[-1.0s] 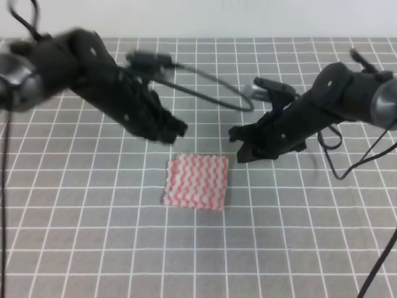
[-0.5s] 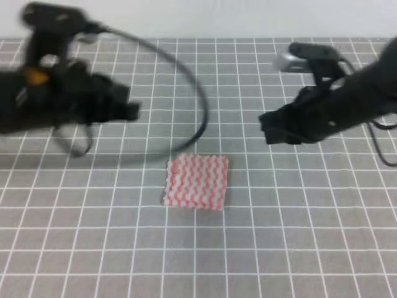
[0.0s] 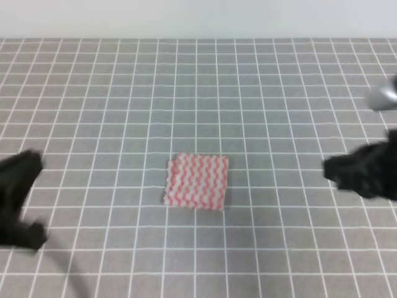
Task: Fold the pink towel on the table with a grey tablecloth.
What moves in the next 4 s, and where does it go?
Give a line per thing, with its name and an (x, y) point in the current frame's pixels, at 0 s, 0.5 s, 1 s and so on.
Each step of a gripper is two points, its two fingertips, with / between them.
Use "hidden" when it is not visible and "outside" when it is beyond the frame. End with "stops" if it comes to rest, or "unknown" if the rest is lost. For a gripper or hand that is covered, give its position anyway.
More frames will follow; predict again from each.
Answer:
left gripper: (40, 156)/(45, 237) (35, 194)/(40, 248) (30, 231)/(35, 259) (26, 261)/(31, 268) (26, 261)/(31, 268) (26, 261)/(31, 268) (26, 261)/(31, 268) (26, 261)/(31, 268) outside

